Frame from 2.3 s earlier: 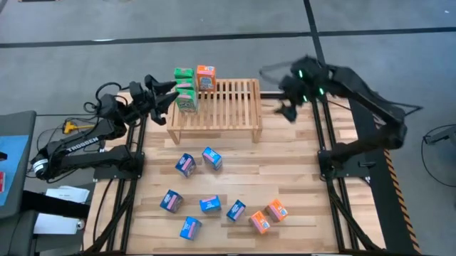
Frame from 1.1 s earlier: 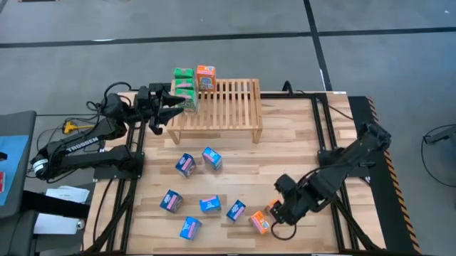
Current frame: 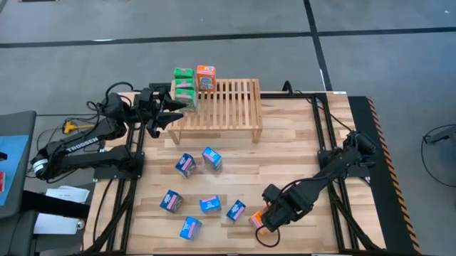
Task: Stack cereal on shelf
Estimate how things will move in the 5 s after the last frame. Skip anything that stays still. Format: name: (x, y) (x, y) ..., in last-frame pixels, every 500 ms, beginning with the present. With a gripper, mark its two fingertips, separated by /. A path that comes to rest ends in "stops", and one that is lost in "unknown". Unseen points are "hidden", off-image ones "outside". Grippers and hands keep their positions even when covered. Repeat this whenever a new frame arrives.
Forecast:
orange cereal box: (275, 210) (274, 210) (271, 206) (268, 203) (258, 188) (248, 174) (238, 159) (235, 158) (232, 156) (234, 152) (223, 133)
robot's left gripper: (185, 105)/(182, 113) (185, 105)/(182, 114) (185, 106)/(182, 115) (186, 117)/(181, 126) (199, 133)/(192, 141) (225, 138)/(216, 150) (241, 146)/(231, 160) (242, 149)/(234, 159) (239, 152)/(234, 159) (238, 148)/(235, 153) (227, 113)/(221, 120)
robot's right gripper: (274, 216)/(285, 205) (276, 212)/(285, 203) (277, 212)/(283, 205) (275, 200)/(281, 192) (262, 173)/(266, 165) (257, 169)/(260, 160) (246, 160)/(249, 152) (242, 156)/(245, 148) (240, 157)/(243, 148) (242, 151)/(248, 138) (257, 143)/(267, 130)

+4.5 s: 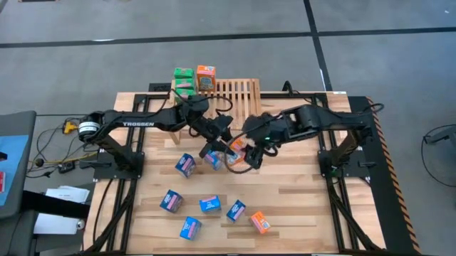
orange cereal box: (234, 152) (223, 133) (212, 117) (205, 109) (209, 108) (212, 108) (214, 109) (215, 109) (216, 109) (215, 100) (211, 85)
robot's left gripper: (238, 148)/(235, 153) (227, 113)/(221, 120) (213, 101)/(206, 107) (201, 100)/(194, 106) (213, 102)/(208, 108) (214, 101)/(210, 107) (217, 101)/(213, 108) (218, 102)/(214, 109) (218, 103)/(215, 109) (207, 95)/(200, 104) (187, 78)/(184, 89)
robot's right gripper: (242, 151)/(248, 138) (257, 143)/(267, 130) (254, 140)/(267, 129) (226, 131)/(233, 118) (222, 122)/(227, 108) (223, 117)/(229, 101) (216, 120)/(222, 104) (218, 116)/(223, 103) (219, 114)/(222, 106) (219, 105)/(222, 96) (214, 88)/(215, 80)

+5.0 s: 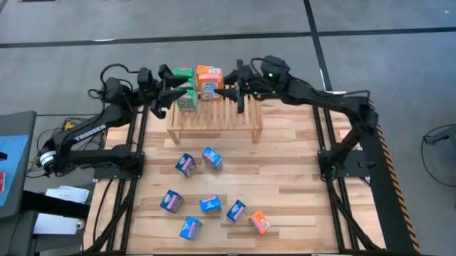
robot's left gripper: (187, 78)/(184, 89) (181, 68)/(181, 78) (176, 61)/(177, 71) stops
robot's right gripper: (214, 88)/(215, 80) (212, 83)/(212, 76) (209, 90)/(209, 82) (209, 92)/(209, 85) (209, 91)/(209, 84) (208, 95)/(208, 87) (208, 93)/(209, 86) (209, 95)/(210, 86) (213, 91)/(215, 82) (211, 98)/(212, 89) (210, 96)/(211, 88)

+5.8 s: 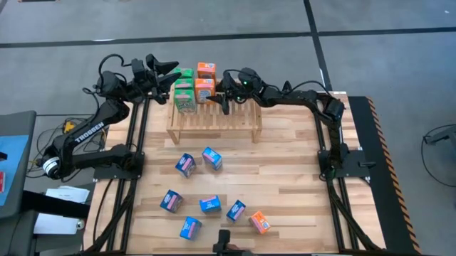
robot's left gripper: (177, 62)/(179, 71) (177, 62)/(179, 71) (177, 62)/(179, 71) (184, 76)/(183, 86) (194, 119)/(192, 131) (210, 143)/(208, 156) (209, 151)/(203, 165) (205, 157)/(197, 170) (203, 162)/(195, 175) stops
robot's right gripper: (206, 98)/(207, 91) (208, 97)/(209, 88) (213, 95)/(215, 85) (233, 92)/(235, 81) (267, 119)/(269, 108) (285, 168)/(289, 157) (285, 208)/(293, 198) (265, 225)/(272, 215) (257, 228)/(266, 218) stops

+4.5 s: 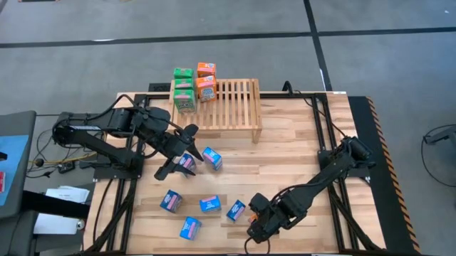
orange cereal box: (259, 223) (259, 223) hidden (258, 222) (258, 221) (256, 217) (254, 211) (256, 208) stops
robot's left gripper: (202, 162)/(195, 175) (201, 162)/(194, 175) (202, 160)/(196, 173) (202, 160)/(195, 173) (203, 157)/(197, 170) (204, 154)/(199, 167) (204, 154)/(199, 168) (206, 158)/(201, 171) (209, 147)/(208, 160) (212, 134)/(215, 145) (215, 127)/(218, 138)
robot's right gripper: (255, 228)/(264, 217) (256, 226)/(264, 216) (257, 229)/(264, 218) (253, 213)/(262, 202) (263, 238)/(273, 228) (253, 235)/(263, 228) (256, 216)/(268, 210) (269, 209)/(280, 201) (289, 204)/(292, 193) (278, 214)/(277, 201) (274, 212)/(274, 199)

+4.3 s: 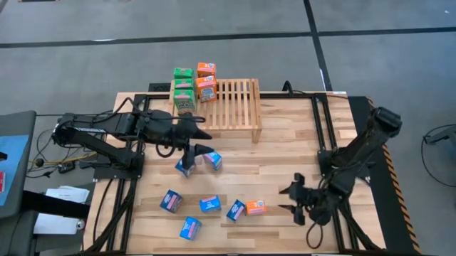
orange cereal box: (256, 208) (256, 208) (256, 208) (256, 208) (256, 208) (256, 207) (255, 206) (256, 207) (259, 197) (258, 144) (240, 106)
robot's left gripper: (212, 138)/(213, 150) (214, 128)/(217, 139) (216, 125)/(219, 137) (215, 123)/(219, 133) (214, 118)/(219, 129) (214, 118)/(218, 129) (212, 120)/(217, 131) (211, 122)/(216, 133) (213, 125)/(216, 137) (197, 111)/(200, 124) (165, 98)/(169, 109)
robot's right gripper: (278, 206)/(279, 193) (278, 211)/(278, 198) (270, 214)/(269, 201) (269, 216)/(267, 203) (269, 217)/(266, 201) (261, 212)/(258, 196) (253, 215)/(250, 200) (252, 214)/(250, 202) (256, 211)/(254, 203) (252, 148)/(255, 140) (231, 111)/(233, 103)

